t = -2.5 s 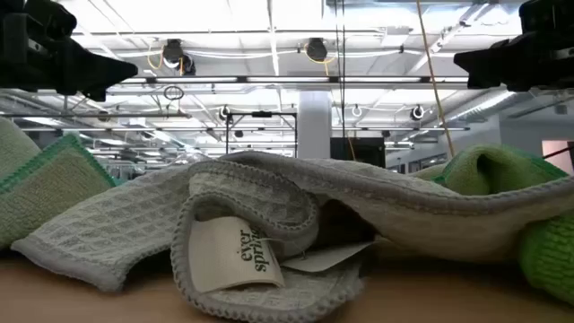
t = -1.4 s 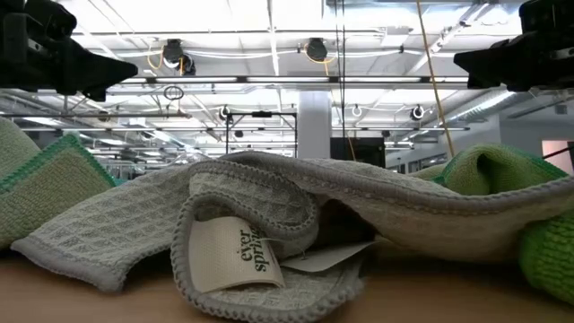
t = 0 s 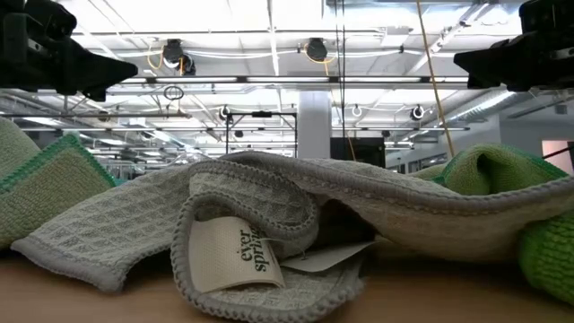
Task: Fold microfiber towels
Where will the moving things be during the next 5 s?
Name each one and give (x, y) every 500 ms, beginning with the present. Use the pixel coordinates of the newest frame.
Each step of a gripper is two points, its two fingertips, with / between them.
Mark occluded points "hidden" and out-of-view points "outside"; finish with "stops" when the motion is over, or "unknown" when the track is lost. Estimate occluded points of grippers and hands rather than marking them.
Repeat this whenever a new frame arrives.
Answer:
robot's left gripper: (137, 71)/(136, 70) (137, 71)/(136, 70) (137, 71)/(136, 70) (137, 72)/(136, 70) (137, 72)/(136, 70) (129, 50)/(127, 47) outside outside outside outside (156, 24)/(152, 20)
robot's right gripper: (457, 65)/(457, 65) (457, 65)/(457, 65) (457, 65)/(457, 65) (457, 65)/(457, 65) (457, 65)/(457, 65) (457, 65)/(457, 65) (457, 65)/(457, 65) (457, 65)/(457, 65) (453, 35)/(453, 35) (424, 23)/(424, 23) (404, 63)/(404, 63)

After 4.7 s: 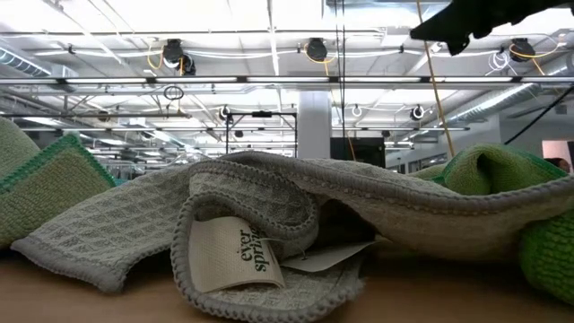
teal microfiber towel: (135, 196) (135, 196) (135, 196) (140, 190) (168, 174) (203, 159) (214, 153) (223, 150) (230, 150) (244, 150) (255, 150)
robot's left gripper: outside (152, 64)/(143, 58) (124, 174)/(106, 174) (126, 188)/(124, 188) (196, 125)/(195, 125) (220, 107)/(219, 107) (227, 91)/(226, 91) (236, 91)/(236, 91) stops
robot's right gripper: (411, 36)/(411, 36) (398, 71)/(398, 71) (366, 85)/(366, 85) (328, 99)/(328, 99) (285, 96)/(286, 101) (247, 143)/(253, 148) (269, 178)/(269, 177) (281, 138)/(282, 140) (273, 178)/(281, 177) (309, 151)/(309, 151) (344, 150)/(348, 151)

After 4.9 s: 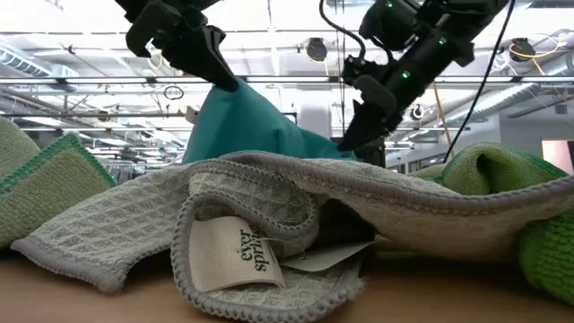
teal microfiber towel: (256, 150) (253, 149) (251, 150) (253, 149) (258, 148) (272, 149) (287, 154) (285, 161) (271, 168) (270, 164) (270, 161)
robot's left gripper: (237, 89)/(237, 89) (243, 89)/(242, 89) (244, 87)/(243, 87) (244, 87)/(244, 87) (239, 102)/(239, 102) (250, 97)/(248, 96) (299, 100)/(298, 103) (268, 138)/(267, 139) (250, 138)/(250, 138) (257, 131)/(257, 131) (261, 126)/(261, 127)
robot's right gripper: (342, 150)/(345, 151) (319, 108)/(319, 111) (307, 145)/(308, 145) (292, 147)/(293, 144) (304, 122)/(304, 122) (313, 118)/(313, 118) (312, 115)/(312, 115) (316, 123)/(316, 123) (350, 149)/(350, 149) (321, 140)/(325, 138) (311, 160)/(312, 159)

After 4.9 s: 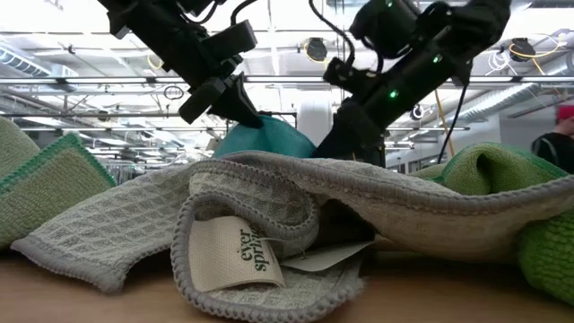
teal microfiber towel: (268, 161) (275, 161) (277, 158) (280, 158) (281, 159) (281, 159) (281, 158) (280, 158) (277, 155) (274, 153) (289, 155)
robot's left gripper: (262, 125)/(262, 126) (259, 135)/(259, 136) (297, 86)/(296, 91) (311, 108)/(312, 119) (310, 120)/(306, 126) (295, 111)/(294, 111) (302, 122)/(299, 124) (291, 114)/(291, 114) (287, 105)/(287, 105) (287, 104)/(287, 105) (256, 140)/(255, 141)
robot's right gripper: (313, 160)/(316, 158) (313, 121)/(313, 121) (311, 118)/(311, 118) (312, 119)/(312, 119) (313, 121)/(313, 121) (315, 124)/(315, 124) (316, 124)/(315, 124) (319, 128)/(319, 127) (328, 142)/(330, 139) (330, 138)/(330, 138) (348, 101)/(348, 101)

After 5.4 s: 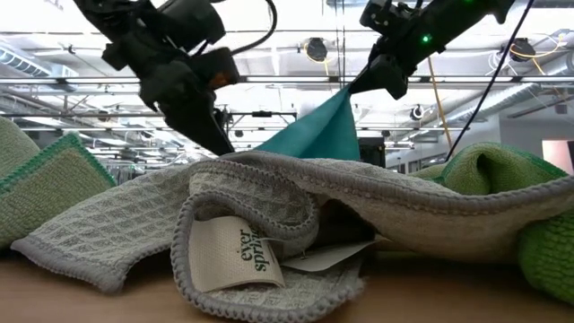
teal microfiber towel: (300, 157) (293, 150) (285, 144) (268, 124) (239, 83) (246, 114) (253, 145) (244, 151) (257, 142) (265, 142) (252, 154)
robot's left gripper: (236, 162)/(230, 158) (227, 160)/(222, 161) (218, 166)/(217, 166) (196, 6)/(195, 5) outside (185, 62)/(185, 62) (169, 102)/(169, 102) (153, 124)/(153, 123) (195, 91)/(195, 92) (192, 97)/(192, 97) (174, 121)/(174, 121)
robot's right gripper: (351, 90)/(351, 90) (351, 92)/(352, 92) (351, 92)/(351, 92) outside outside (327, 62)/(327, 62) (315, 66)/(315, 66) (334, 76)/(334, 76) (332, 92)/(332, 92) (344, 81)/(344, 81) (342, 109)/(342, 109)

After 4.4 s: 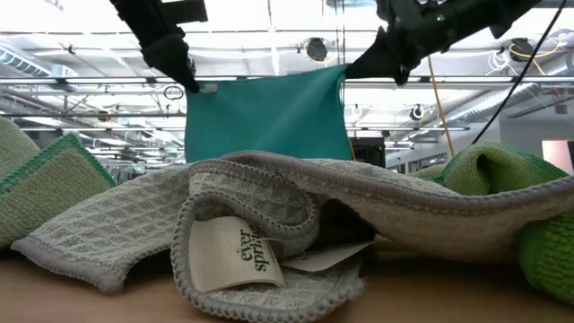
teal microfiber towel: (268, 139) (252, 153) (251, 160) (250, 165) (248, 171) (247, 175) hidden hidden hidden hidden hidden
robot's left gripper: (197, 93)/(197, 93) (175, 116)/(174, 116) (161, 137)/(161, 137) (155, 149)/(155, 149) (157, 147)/(157, 147) (151, 166)/(150, 166) (133, 172)/(125, 172) (183, 150)/(181, 152) (200, 175)/(195, 183) (185, 202)/(183, 205) (186, 185)/(186, 185)
robot's right gripper: (346, 75)/(346, 75) (341, 109)/(341, 109) (346, 110)/(346, 111) (348, 138)/(348, 139) (353, 149)/(353, 150) (351, 146)/(350, 149) (376, 140)/(364, 153) (354, 154)/(348, 158) (351, 160)/(346, 159) (347, 155)/(341, 153) (294, 123)/(295, 127)

